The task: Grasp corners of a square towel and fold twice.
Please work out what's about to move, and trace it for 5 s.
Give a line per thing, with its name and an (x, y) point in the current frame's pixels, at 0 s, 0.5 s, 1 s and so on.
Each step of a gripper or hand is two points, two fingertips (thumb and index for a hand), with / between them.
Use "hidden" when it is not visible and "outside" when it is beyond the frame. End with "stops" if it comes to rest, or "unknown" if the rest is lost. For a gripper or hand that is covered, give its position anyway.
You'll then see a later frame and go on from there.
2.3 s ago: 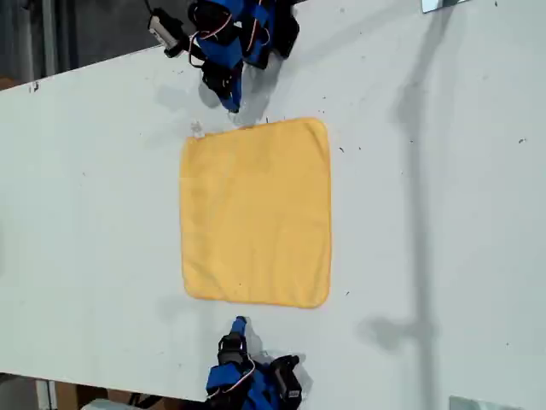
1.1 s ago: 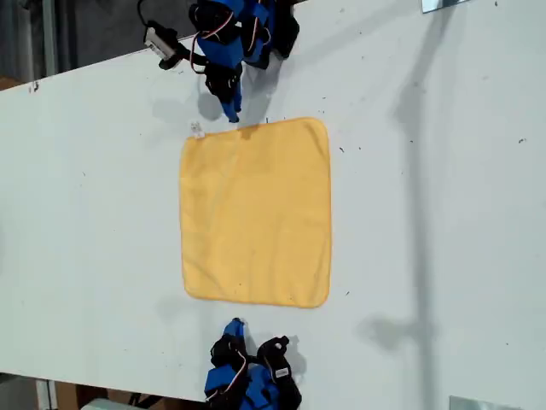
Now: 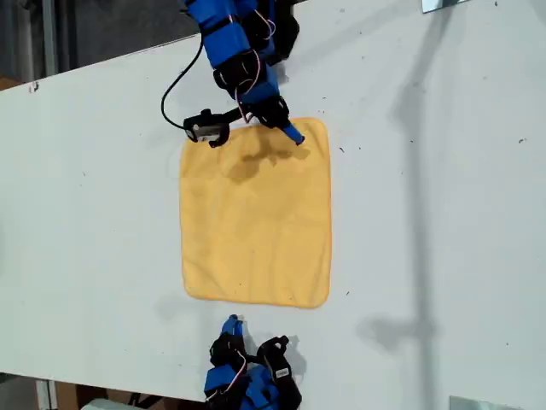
yellow towel: (257, 214) (257, 214) (256, 215) (256, 215) (256, 215) (255, 215) (251, 216) (248, 217) (214, 215) (168, 212) (171, 214)
right gripper: (300, 143)/(297, 138) (318, 143)/(310, 137) (316, 143)/(312, 138) (313, 142)/(311, 138) (313, 142)/(311, 138) (308, 142)/(305, 139) (293, 144)/(290, 141) (277, 146)/(275, 142) (211, 141)/(210, 137) (128, 134)/(130, 130) (146, 145)/(148, 142)
left gripper: (233, 315)/(241, 321) (234, 315)/(241, 321) (237, 315)/(243, 320) (275, 295)/(278, 304) (297, 292)/(301, 305) (307, 290)/(311, 304) (296, 289)/(299, 299) (284, 287)/(287, 293) (216, 296)/(220, 299) (133, 305)/(137, 308) (139, 299)/(142, 302)

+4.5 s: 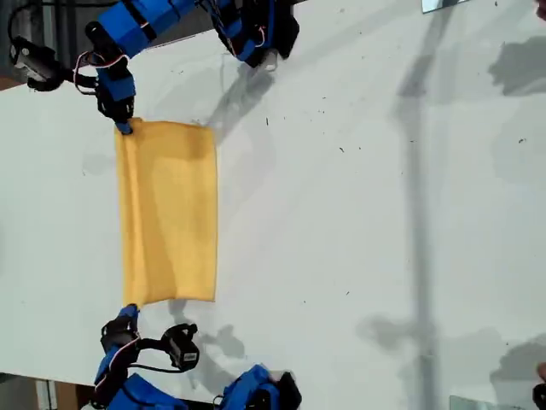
yellow towel: (167, 212) (171, 214) (178, 216) (185, 217) (185, 218) (185, 217) (185, 216) (185, 209) (183, 195) (181, 206) (179, 216)
right gripper: (126, 133)/(129, 129) (145, 144)/(146, 141) (165, 146)/(166, 142) (184, 147)/(185, 142) (185, 162)/(185, 138) (183, 164)/(185, 135) (182, 165)/(186, 132) (184, 153)/(188, 127) (180, 140)/(183, 129) (166, 175)/(167, 167) (156, 205)/(155, 199)
left gripper: (132, 305)/(136, 308) (139, 299)/(142, 303) (156, 300)/(159, 304) (174, 301)/(177, 305) (173, 296)/(178, 311) (170, 300)/(175, 314) (172, 309)/(178, 322) (191, 325)/(200, 334) (213, 325)/(222, 332) (222, 322)/(230, 329) (228, 319)/(235, 326)
hand on the right: outside (521, 38)/(511, 17) outside outside outside outside (542, 56)/(538, 38) outside outside outside (540, 134)/(532, 84)

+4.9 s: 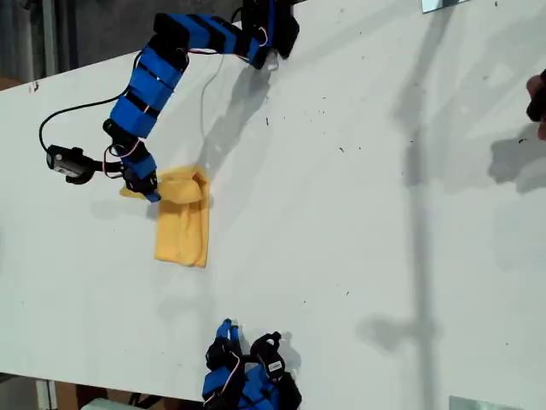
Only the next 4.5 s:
yellow towel: (178, 214) (180, 219) (182, 224) (184, 228) stops
right gripper: (155, 201)/(154, 196) (156, 218)/(156, 208) (158, 234)/(158, 221) (161, 247)/(161, 229) (187, 181)/(186, 166) (204, 127)/(207, 114) (221, 118)/(228, 105) (230, 121)/(237, 108) stops
hand on the right: (541, 136)/(531, 84) (539, 129)/(534, 84) (538, 122)/(538, 84) (537, 116)/(542, 84) outside outside outside outside outside outside

